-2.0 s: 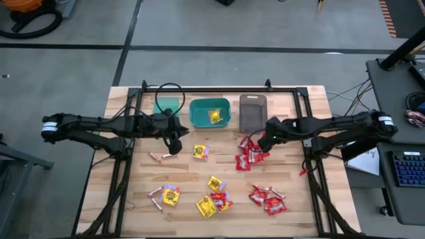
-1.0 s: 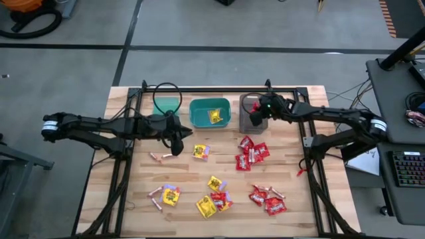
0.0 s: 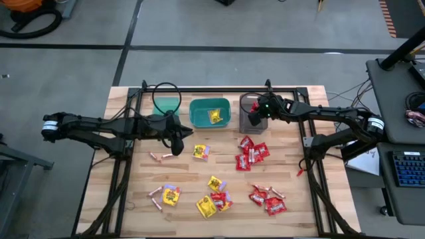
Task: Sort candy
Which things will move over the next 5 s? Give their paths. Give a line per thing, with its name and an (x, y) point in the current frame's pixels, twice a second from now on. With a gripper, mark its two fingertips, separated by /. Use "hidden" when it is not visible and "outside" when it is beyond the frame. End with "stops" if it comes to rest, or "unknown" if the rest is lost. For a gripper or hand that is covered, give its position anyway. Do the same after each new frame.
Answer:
yellow and purple candy packet: (201, 152) (201, 152) (201, 152) (201, 152) (201, 152) (201, 152) (201, 152) (206, 134) (203, 109) (204, 114) (204, 118)
robot's left gripper: (192, 131)/(193, 132) (192, 130)/(193, 132) (194, 141)/(195, 142) (194, 161)/(194, 166) (200, 152)/(200, 159) (199, 152)/(199, 157) (199, 157)/(199, 157) (204, 135)/(204, 135) (203, 114)/(203, 114) (204, 112)/(204, 113) (203, 112)/(206, 116)
robot's right gripper: (255, 108)/(256, 108) (253, 106)/(256, 104) (245, 119)/(247, 115) (245, 144)/(246, 140) (245, 145)/(246, 140) (245, 145)/(246, 141) (246, 147)/(246, 143) (245, 145)/(246, 140) stops

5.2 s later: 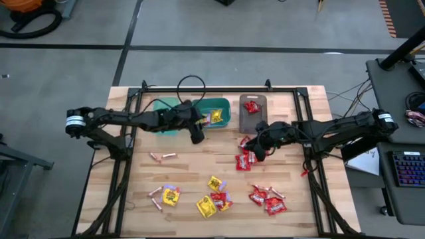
pink Smarties roll: (252, 155) hidden hidden hidden (230, 151) (223, 150) (212, 149) (209, 147) hidden hidden hidden
robot's left gripper: (207, 119)/(208, 124) (207, 139)/(208, 143) (207, 140)/(208, 144) (208, 141)/(208, 145) (211, 149)/(211, 155) (209, 145)/(208, 153) (211, 145)/(211, 152) (212, 145)/(212, 148) (200, 125)/(201, 126) (167, 108)/(169, 108) (166, 107)/(169, 109)
robot's right gripper: (244, 148)/(246, 145) (250, 157)/(254, 155) (251, 159)/(255, 157) (253, 158)/(254, 158) (240, 152)/(241, 151) (219, 154)/(219, 153) (211, 151)/(211, 150) (209, 151)/(209, 148) (211, 137)/(212, 130) (212, 129)/(214, 121) (214, 131)/(217, 124)

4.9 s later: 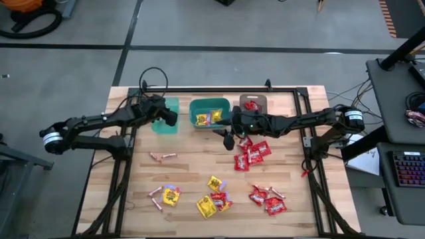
pink Smarties roll: (244, 147) (244, 147) hidden hidden hidden hidden hidden hidden (205, 145) (204, 142) (203, 139)
robot's left gripper: (166, 107)/(169, 109) (179, 110)/(181, 113) (190, 120)/(192, 124) (193, 122)/(195, 126) (194, 122)/(196, 126) (194, 122)/(196, 126) (195, 123)/(196, 127) (198, 134)/(198, 139) (204, 145)/(202, 152) (212, 147)/(211, 150) (208, 142)/(208, 144)
robot's right gripper: (213, 130)/(216, 123) (220, 139)/(223, 133) (244, 150)/(249, 146) (246, 154)/(251, 150) (247, 156)/(252, 153) (245, 156)/(250, 153) (246, 154)/(246, 154) (222, 147)/(222, 147) (206, 143)/(206, 143) (206, 142)/(206, 142) (207, 141)/(207, 136)

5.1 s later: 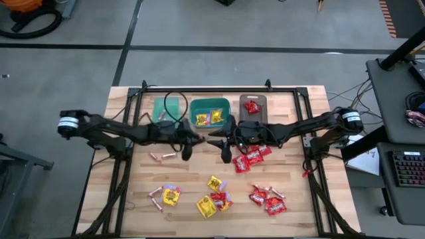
pink Smarties roll: (203, 138) hidden hidden hidden hidden (173, 119) stops
red Skittles packet: (242, 164) (242, 164) (242, 164) (242, 164) (242, 164) (242, 164) (241, 164) (241, 163) hidden (238, 125) (248, 110)
robot's left gripper: (203, 137)/(204, 138) (167, 114)/(168, 114) (166, 115)/(169, 117) (171, 118)/(174, 122) (181, 142)/(182, 146) (182, 142)/(183, 147) (184, 142)/(185, 147) (184, 143)/(184, 148) (183, 147)/(183, 151) (180, 150)/(181, 155) (178, 150)/(179, 154)
robot's right gripper: (208, 140)/(209, 134) (209, 140)/(211, 132) (210, 140)/(212, 133) (214, 146)/(217, 140) (239, 159)/(244, 154) (241, 164)/(245, 160) (239, 165)/(242, 162) (237, 163)/(237, 163) (232, 158)/(232, 158) (238, 122)/(238, 122) (253, 105)/(253, 105)

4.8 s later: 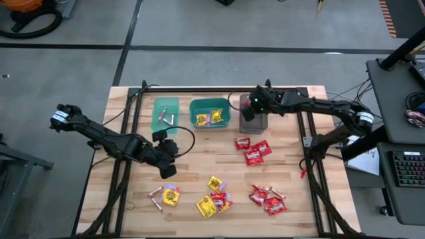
red Skittles packet: (248, 106) (250, 117) stops
pink Smarties roll: hidden hidden hidden (169, 156) (169, 156) (169, 156) (169, 155) (172, 153) (166, 128) hidden hidden
robot's left gripper: (178, 150)/(179, 154) (178, 150)/(179, 154) (175, 152)/(177, 156) (169, 153)/(170, 157) (167, 154)/(168, 158) (166, 154)/(168, 158) (167, 155)/(167, 157) (170, 153)/(171, 153) (162, 122)/(162, 122) (158, 110)/(160, 112) (162, 112)/(165, 115)
robot's right gripper: (252, 105)/(252, 105) (250, 107)/(252, 106) (247, 107)/(251, 105) (245, 109)/(249, 106) (245, 109)/(249, 106) (245, 109)/(249, 106) (245, 109)/(249, 106) (244, 109)/(248, 106) (244, 110)/(248, 107) (244, 110)/(248, 107) (241, 113)/(245, 110)

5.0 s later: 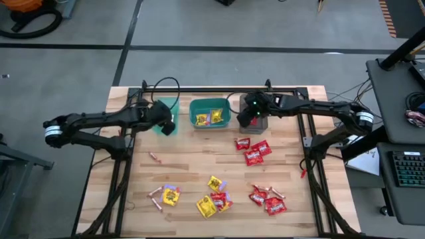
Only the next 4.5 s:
robot's left gripper: (162, 112)/(165, 115) (171, 137)/(173, 140) (176, 140)/(177, 144) (177, 137)/(178, 141) (176, 137)/(178, 141) (177, 137)/(178, 141) (179, 137)/(180, 142) stops
robot's right gripper: (241, 113)/(245, 110) (238, 142)/(240, 138) (241, 153)/(243, 149) (240, 151)/(242, 146) (240, 149)/(242, 144) (241, 150)/(241, 146) (238, 150)/(238, 150) (234, 148)/(234, 148) (238, 155)/(238, 151) (236, 154)/(236, 148)

